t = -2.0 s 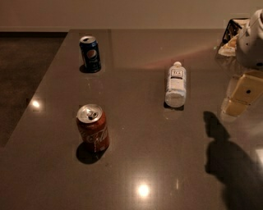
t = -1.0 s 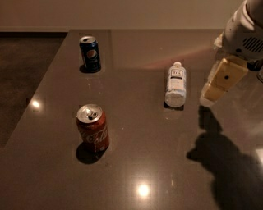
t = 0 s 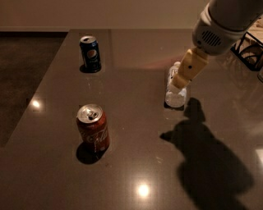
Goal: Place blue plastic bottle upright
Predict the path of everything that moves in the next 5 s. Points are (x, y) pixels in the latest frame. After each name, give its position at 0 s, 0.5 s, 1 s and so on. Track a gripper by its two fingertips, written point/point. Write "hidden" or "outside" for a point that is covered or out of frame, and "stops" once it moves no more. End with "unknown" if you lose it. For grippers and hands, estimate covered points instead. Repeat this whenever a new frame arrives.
robot gripper: (173, 91)/(206, 41) (160, 83)/(202, 40) (151, 72)/(199, 40) (150, 71)/(200, 41) (145, 62)/(203, 45) (142, 55)/(205, 51) (144, 56)/(207, 63) (149, 60)/(209, 72) (151, 65)/(208, 78) (152, 69)/(204, 82) (155, 76)/(200, 85)

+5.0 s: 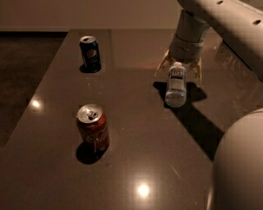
clear plastic water bottle: (176, 86) (177, 83) (178, 72) (177, 59) (173, 52) (170, 46) (168, 40) (167, 41) (167, 44) (168, 47) (169, 50)
robot gripper: (155, 76)/(200, 85) (163, 79)/(191, 84) (164, 69)/(189, 69) (163, 57)/(187, 55) (160, 48)/(182, 48) (157, 43)/(177, 43) (156, 40)/(175, 39) (156, 42)/(175, 38) (157, 46)/(174, 39) (158, 49)/(173, 41) (160, 54)/(175, 45)

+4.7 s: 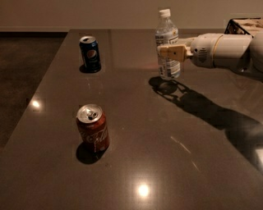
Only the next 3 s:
clear plastic water bottle: (168, 48) (170, 52) (171, 55) (171, 58) (173, 59) stops
robot gripper: (158, 50)/(173, 42) (161, 55)/(175, 47) (162, 58)/(177, 50) (162, 60)/(178, 51) (164, 62)/(179, 53) stops

